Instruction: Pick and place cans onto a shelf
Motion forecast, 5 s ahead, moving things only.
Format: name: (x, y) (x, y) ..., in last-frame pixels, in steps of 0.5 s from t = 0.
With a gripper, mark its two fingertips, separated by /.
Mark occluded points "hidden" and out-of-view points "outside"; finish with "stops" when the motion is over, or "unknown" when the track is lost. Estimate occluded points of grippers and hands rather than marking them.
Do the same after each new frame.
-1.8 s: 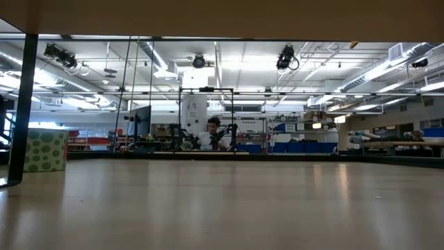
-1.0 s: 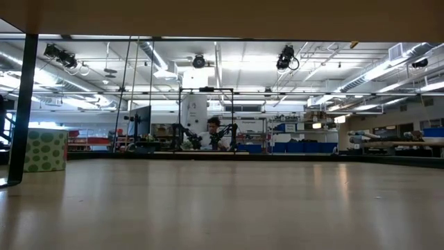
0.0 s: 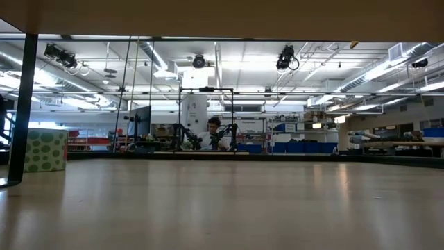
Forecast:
robot's left gripper: outside outside outside outside (61, 45)/(48, 21) (36, 124)/(12, 115) (58, 130)/(37, 129) (71, 141)/(51, 138) (83, 126)/(69, 121) outside outside

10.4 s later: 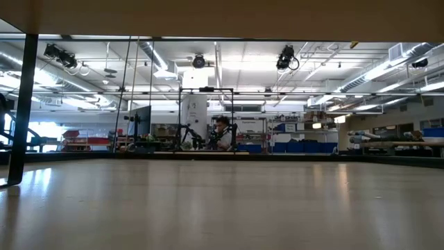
robot's left gripper: outside outside outside outside outside outside outside outside outside outside (108, 12)/(106, 10)

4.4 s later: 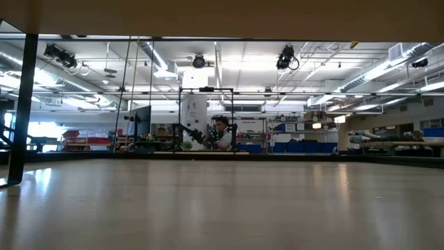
robot's left gripper: outside (106, 3)/(105, 1) (102, 31)/(101, 29) (106, 30)/(105, 29) (111, 54)/(110, 53) (109, 56)/(108, 55) (108, 54)/(106, 53) (98, 49)/(96, 48) (98, 42)/(96, 41) stops
robot's right gripper: outside outside outside outside outside (345, 16)/(343, 19) (338, 60)/(336, 61) stops

